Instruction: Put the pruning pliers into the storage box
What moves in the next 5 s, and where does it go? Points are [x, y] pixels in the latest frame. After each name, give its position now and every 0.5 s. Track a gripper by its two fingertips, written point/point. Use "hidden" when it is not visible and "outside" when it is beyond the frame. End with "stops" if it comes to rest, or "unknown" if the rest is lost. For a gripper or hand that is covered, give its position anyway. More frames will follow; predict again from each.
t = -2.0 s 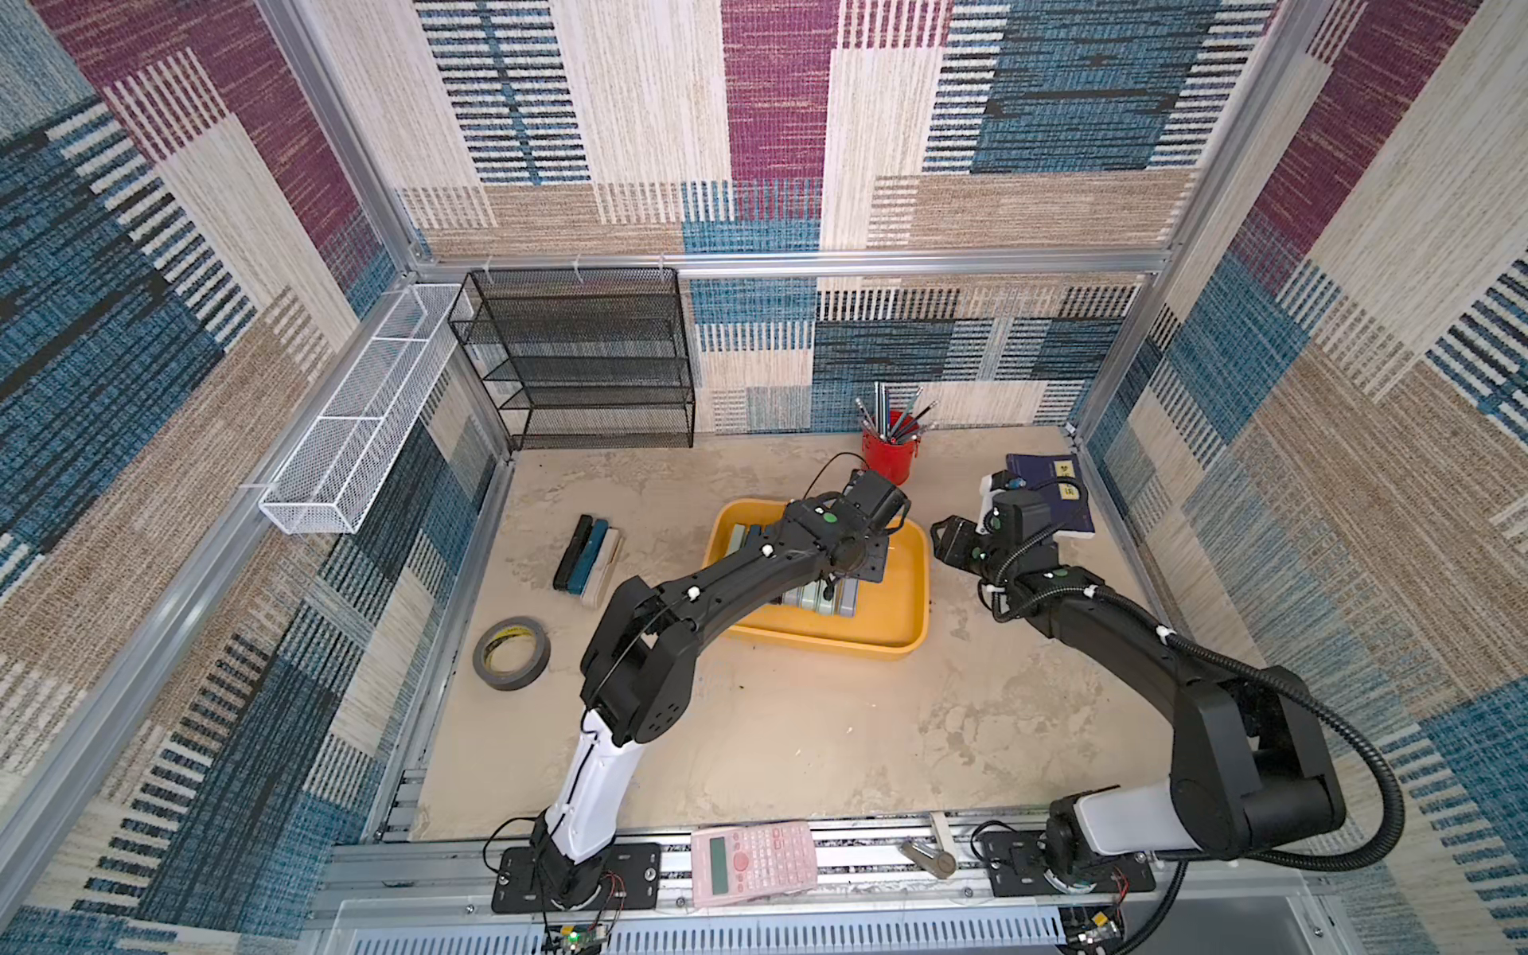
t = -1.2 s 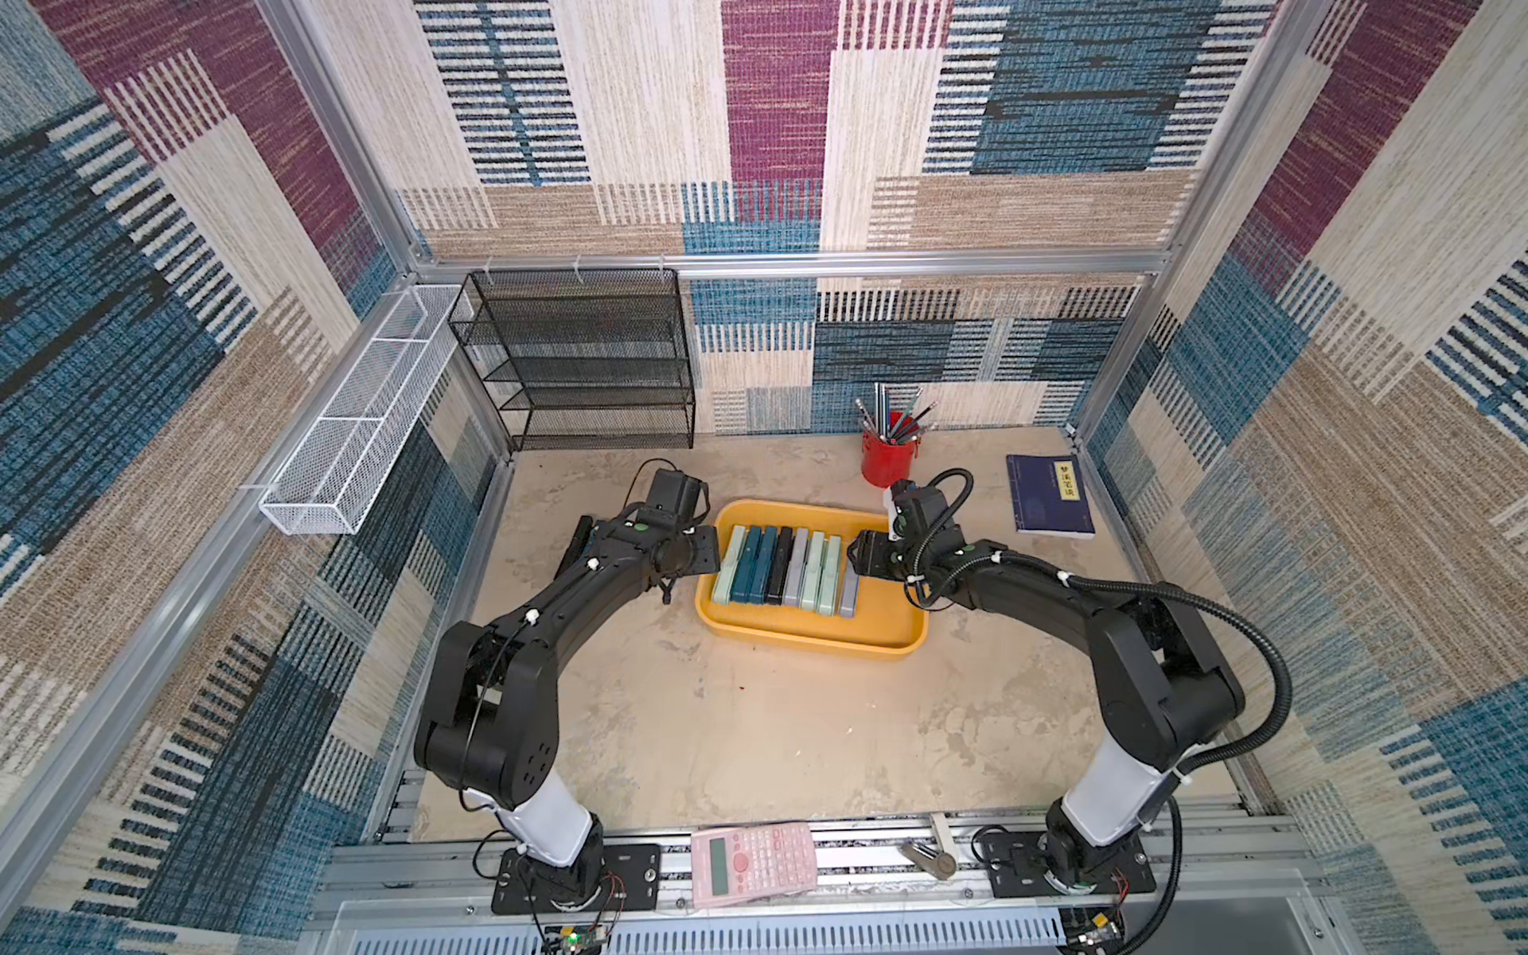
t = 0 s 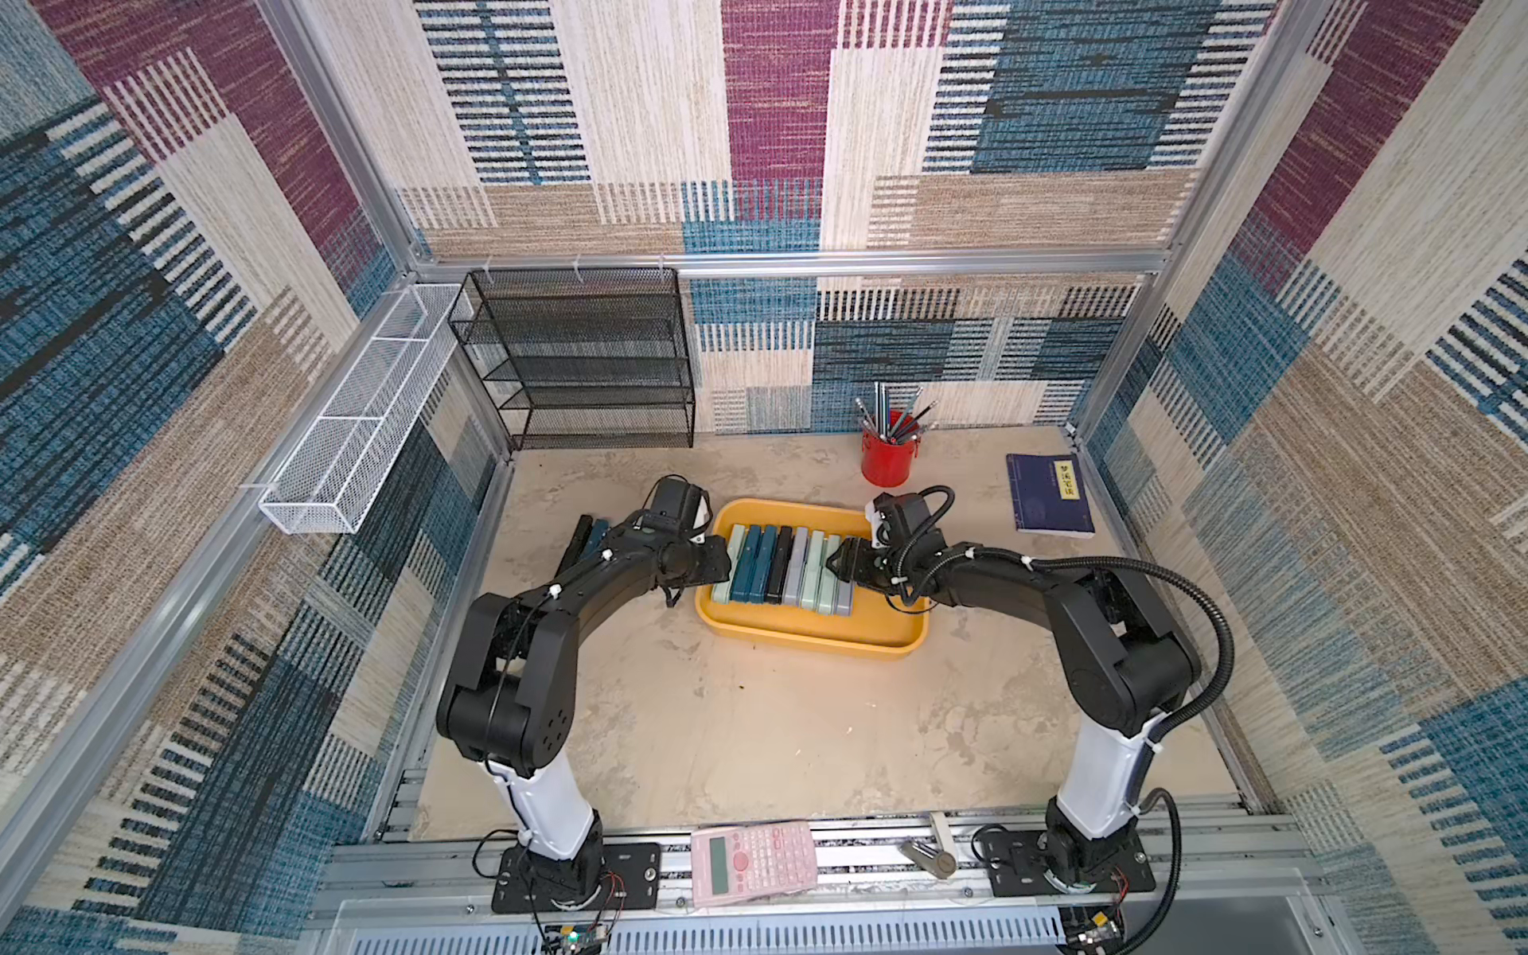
beige pruning pliers: hidden hidden [604, 566] [604, 566] [604, 566] hidden hidden hidden [826, 525] hidden hidden
robot's left gripper: [703, 570]/[730, 566] [636, 570]/[670, 562] [576, 608]/[612, 594] [577, 599]/[611, 585] [585, 600]/[615, 589] [602, 595]/[625, 587] [603, 584]/[619, 580] [638, 556]/[654, 554] [754, 546]/[771, 547] [861, 580]/[878, 583] [869, 592]/[885, 594]
robot's right gripper: [827, 564]/[853, 573] [867, 527]/[896, 537] [876, 533]/[905, 542] [879, 531]/[909, 540] [890, 526]/[919, 536] [890, 526]/[919, 536] [893, 528]/[922, 538] [897, 525]/[926, 536] [918, 521]/[947, 533] [944, 527]/[972, 540] [941, 528]/[968, 541]

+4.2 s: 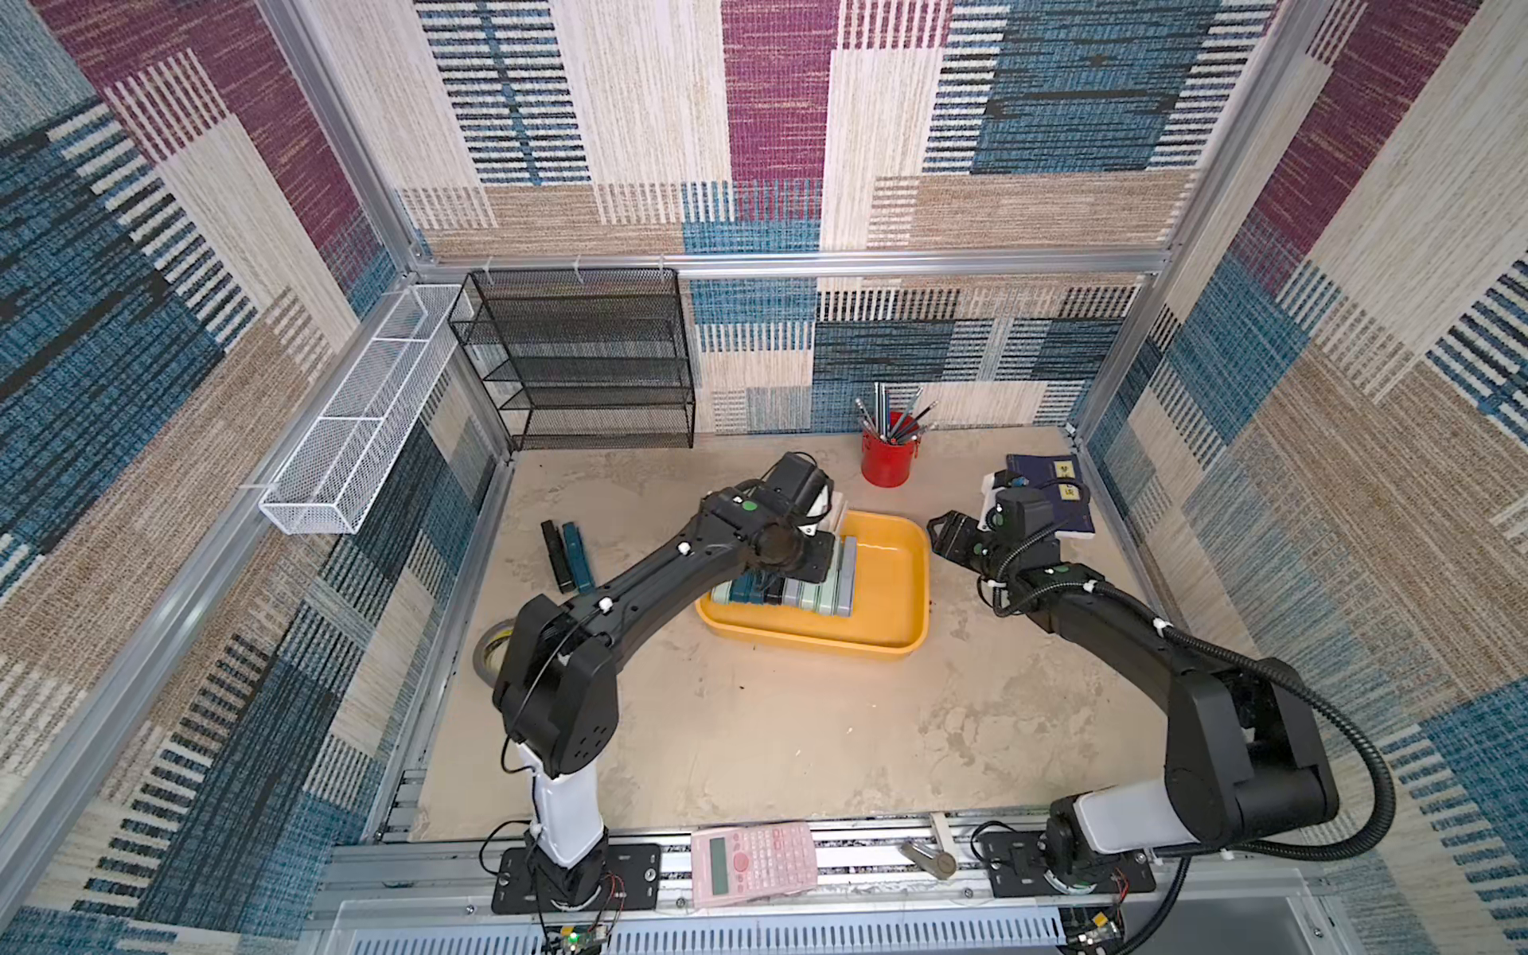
beige pruning pliers: [826, 525] hidden hidden [867, 583] stops
robot's left gripper: [808, 562]/[825, 565] [872, 591]/[889, 593] [868, 593]/[884, 595] [865, 598]/[881, 601] [859, 593]/[884, 598] [848, 541]/[879, 548] [686, 539]/[717, 536] [682, 558]/[710, 552] [694, 564]/[718, 559] [700, 564]/[721, 560] [632, 554]/[661, 545]
robot's right gripper: [929, 524]/[957, 537] [944, 529]/[971, 542] [940, 529]/[966, 542] [935, 531]/[961, 544] [933, 530]/[958, 543] [935, 525]/[963, 537] [870, 545]/[904, 550] [853, 565]/[888, 574] [843, 569]/[875, 581] [838, 566]/[869, 579] [867, 528]/[902, 539]

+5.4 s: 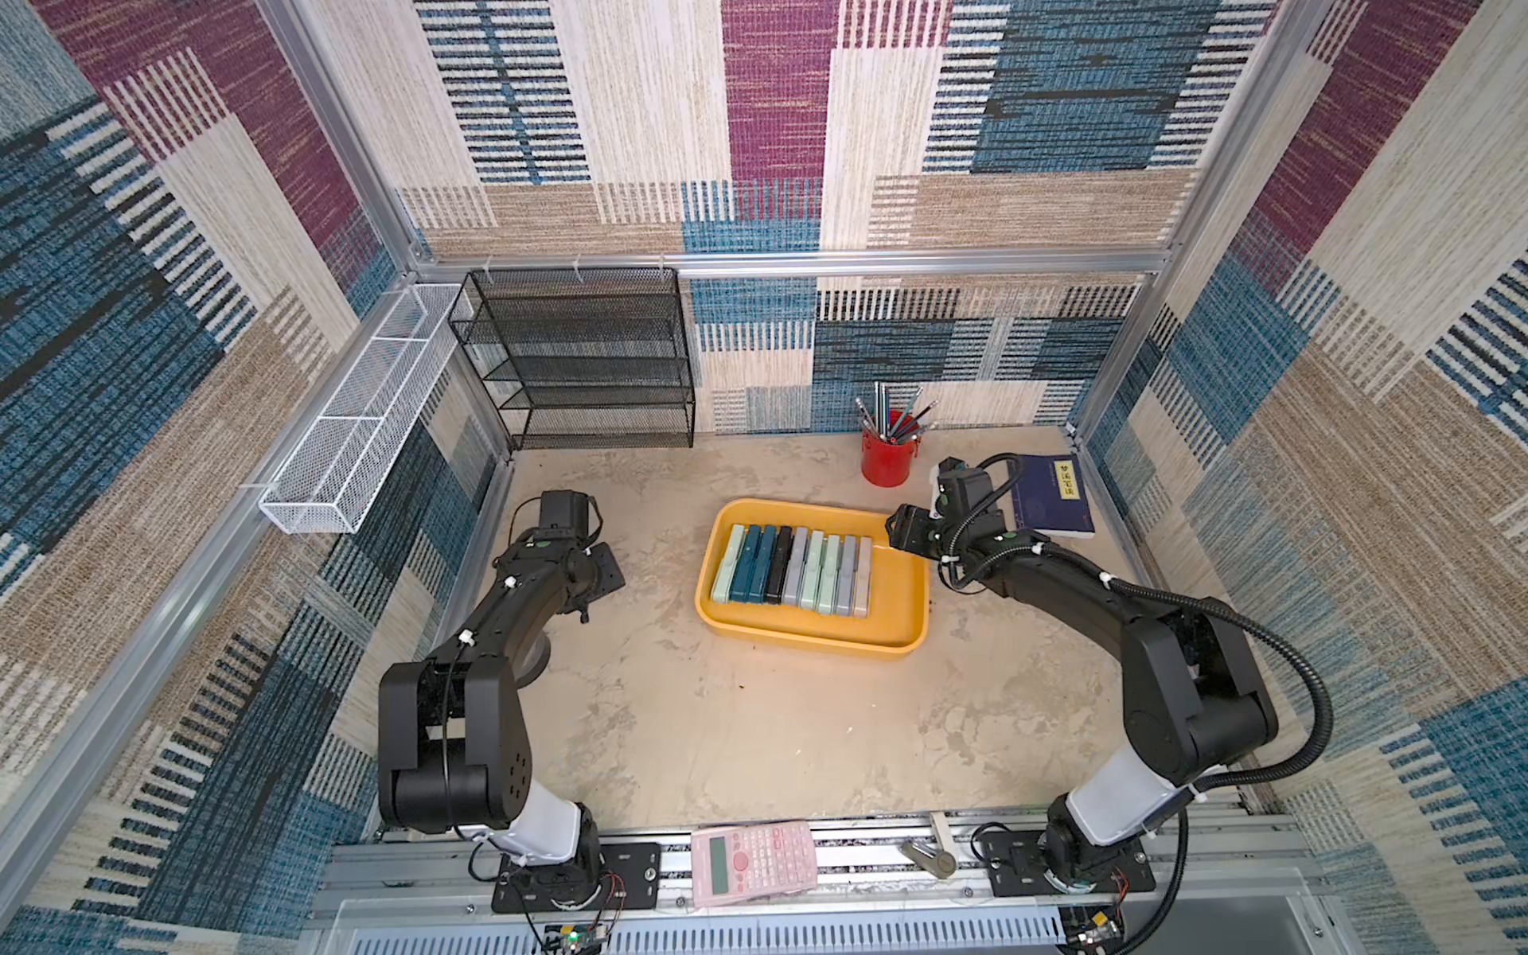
teal pruning pliers: hidden hidden hidden hidden [591, 552] [598, 540] [721, 534] [874, 530] [891, 575] stops
robot's left gripper: [584, 591]/[612, 577] [575, 594]/[602, 579] [574, 591]/[600, 578] [589, 584]/[611, 576] [583, 578]/[606, 570] [594, 565]/[609, 560] [689, 523]/[706, 523] [853, 569]/[869, 572] [885, 595]/[901, 598] stops
robot's right gripper: [887, 524]/[921, 534] [886, 526]/[921, 536] [892, 529]/[926, 539] [891, 529]/[924, 539] [891, 529]/[924, 540] [892, 529]/[924, 540] [899, 526]/[932, 537] [924, 533]/[956, 545] [934, 541]/[967, 555] [946, 545]/[977, 560] [947, 549]/[979, 564]

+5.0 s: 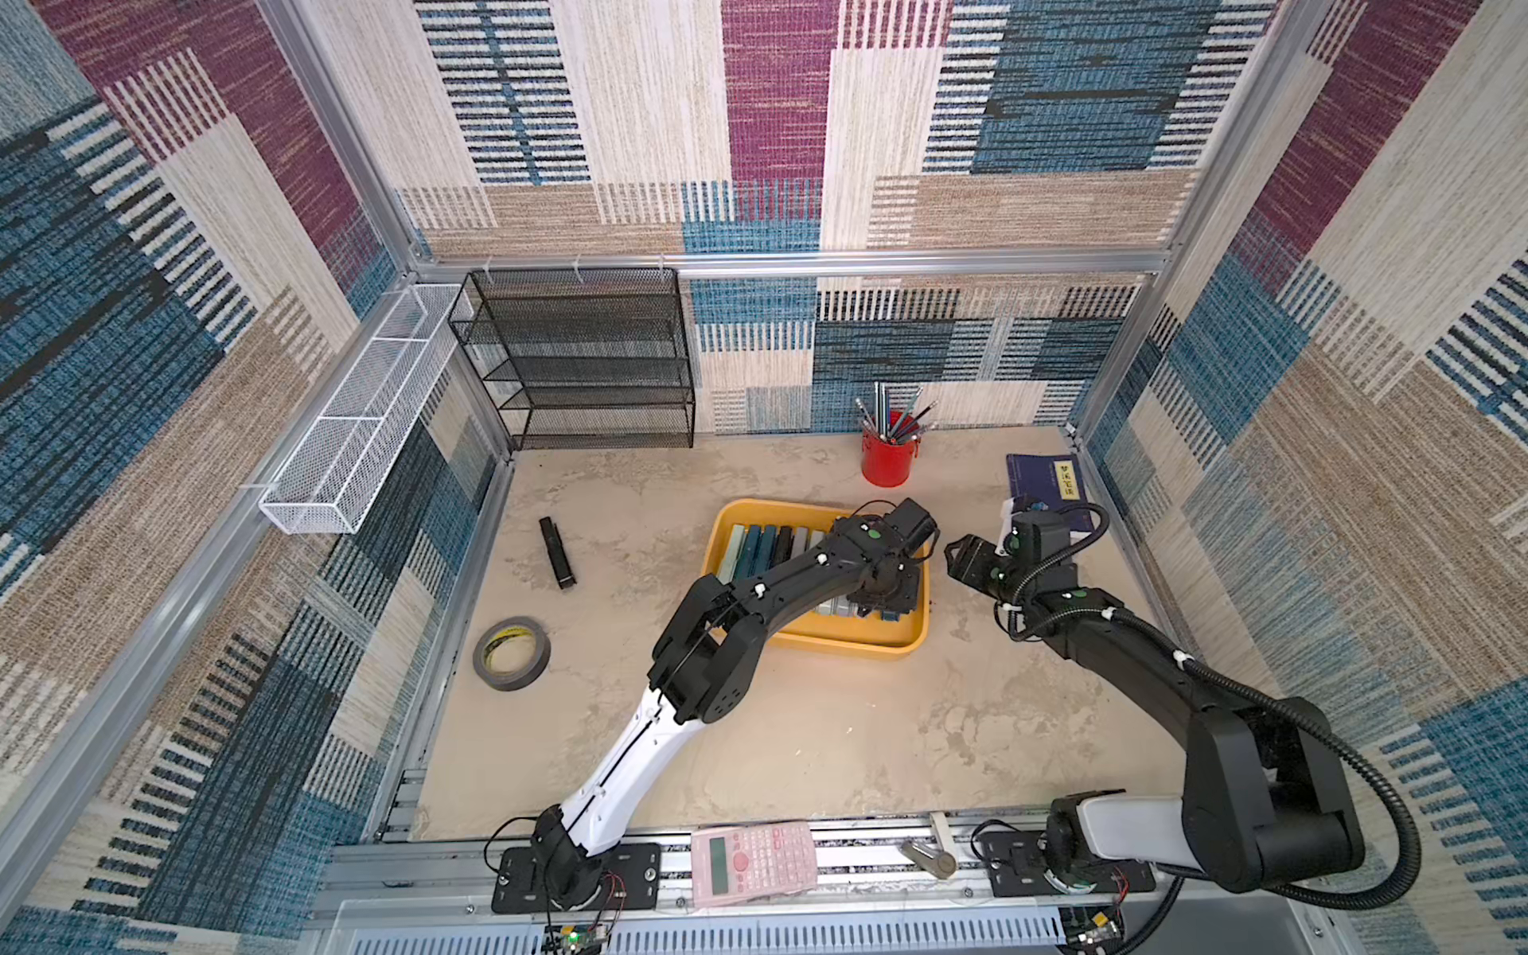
robot's left gripper: [886, 602]/[906, 604] [886, 565]/[916, 569] [715, 528]/[747, 526] [681, 561]/[710, 556] [691, 562]/[717, 557] [697, 565]/[720, 560] [701, 570]/[721, 565] [702, 574]/[722, 569] [618, 556]/[647, 545] [543, 574]/[575, 559] [547, 567]/[574, 557]
robot's right gripper: [947, 549]/[979, 564] [944, 537]/[974, 550] [901, 533]/[939, 539] [870, 557]/[908, 562] [870, 550]/[908, 559] [863, 557]/[900, 570] [857, 559]/[890, 575] [860, 555]/[892, 571] [904, 524]/[938, 537] [894, 519]/[927, 528] [891, 521]/[924, 529]

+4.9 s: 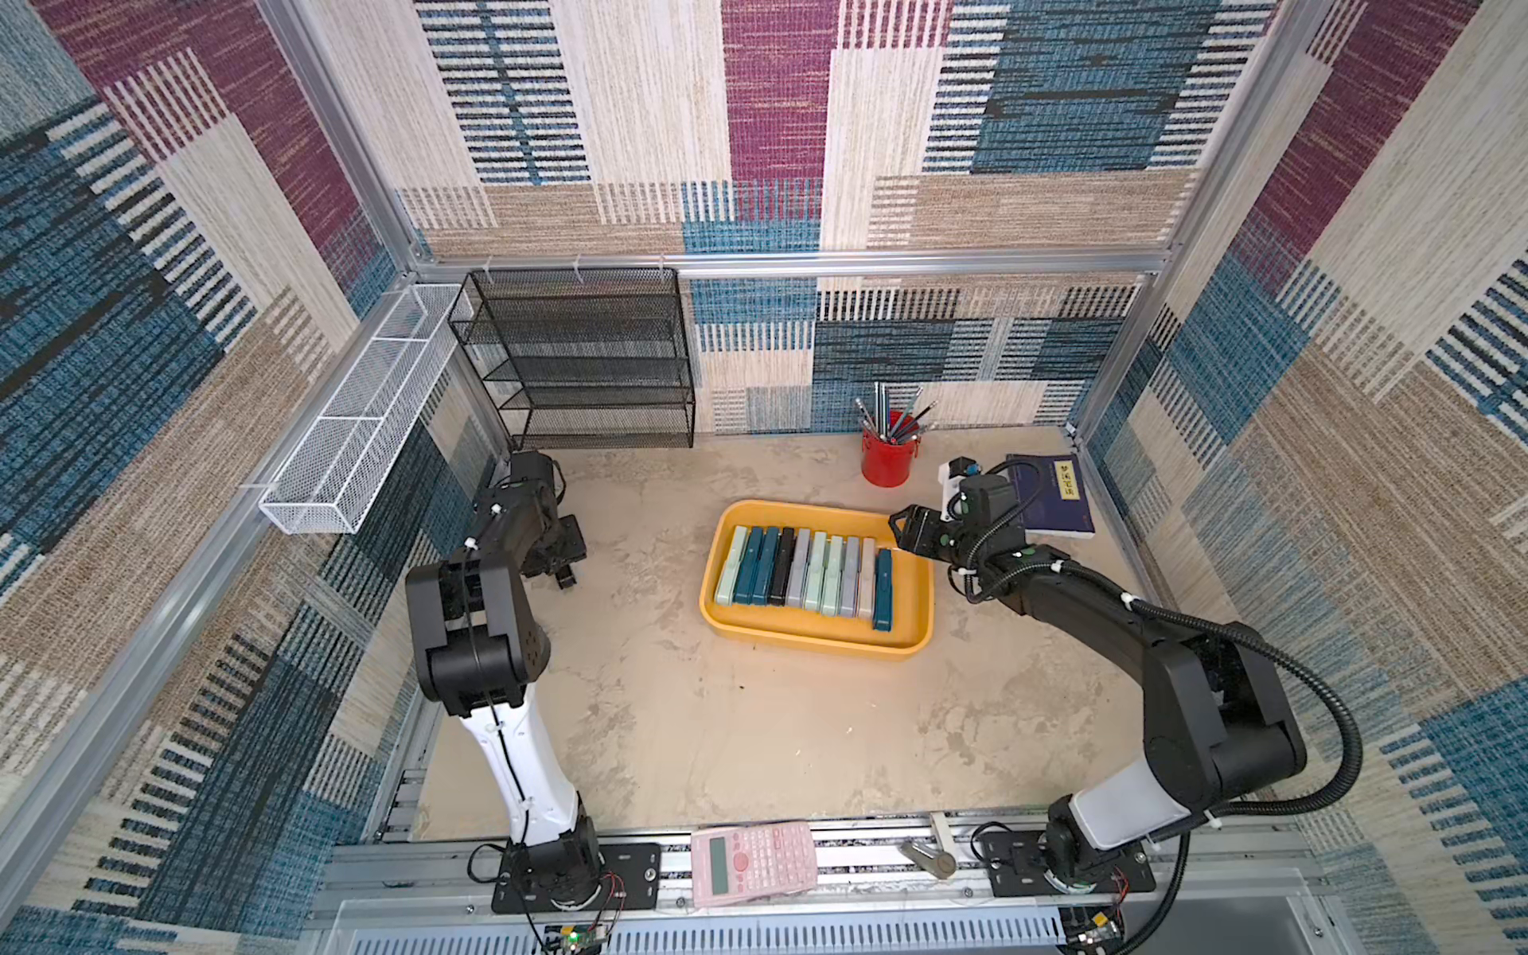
black pruning pliers: [556, 554] [557, 553] [582, 547] [699, 541] [826, 558] [904, 570] [909, 577] [905, 584] stops
robot's left gripper: [545, 567]/[573, 557] [557, 568]/[569, 563] [570, 559]/[584, 555] [704, 538]/[719, 537] [861, 563]/[876, 566] [900, 577]/[915, 579] [905, 585]/[920, 586] [895, 598]/[910, 599] stops
robot's right gripper: [891, 520]/[924, 529] [892, 523]/[924, 532] [894, 524]/[926, 533] [907, 514]/[940, 525] [960, 501]/[994, 516] [973, 515]/[1008, 530] [974, 525]/[1008, 540] stops

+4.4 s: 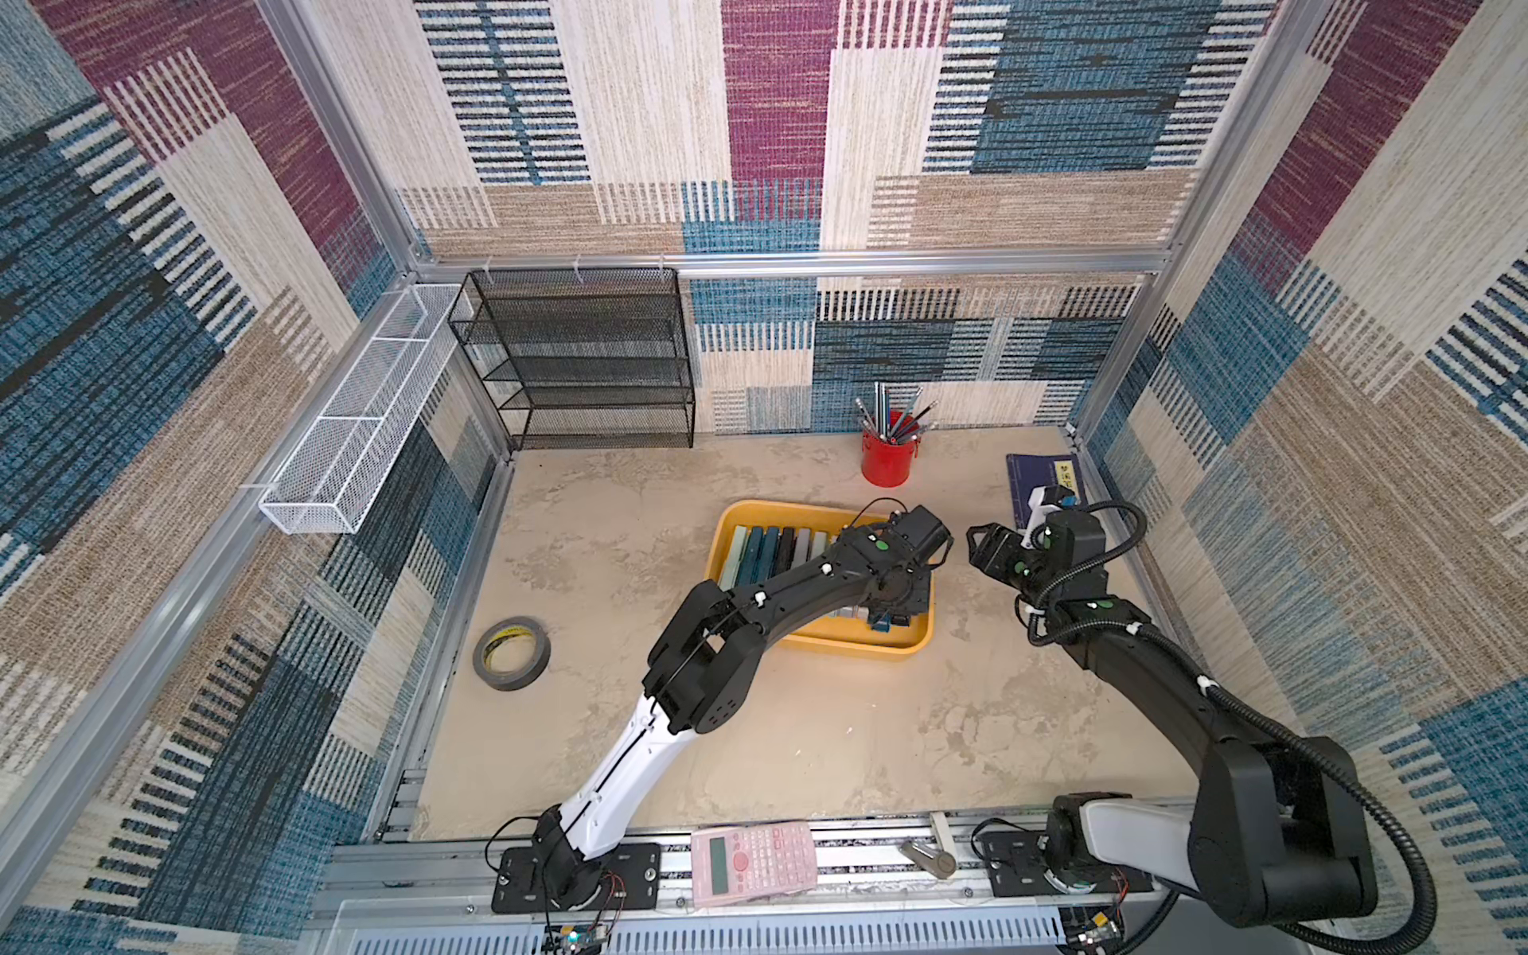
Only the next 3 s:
robot's left gripper: [896, 598]/[911, 599] [895, 595]/[912, 597] [893, 589]/[915, 591] [801, 505]/[839, 510] [574, 574]/[629, 565] [548, 605]/[610, 592] [554, 578]/[615, 568]
robot's right gripper: [970, 532]/[1002, 547] [970, 532]/[1002, 548] [970, 531]/[1002, 547] [971, 529]/[1006, 544] [1018, 545]/[1080, 565] [1011, 555]/[1074, 570] [997, 554]/[1059, 561]

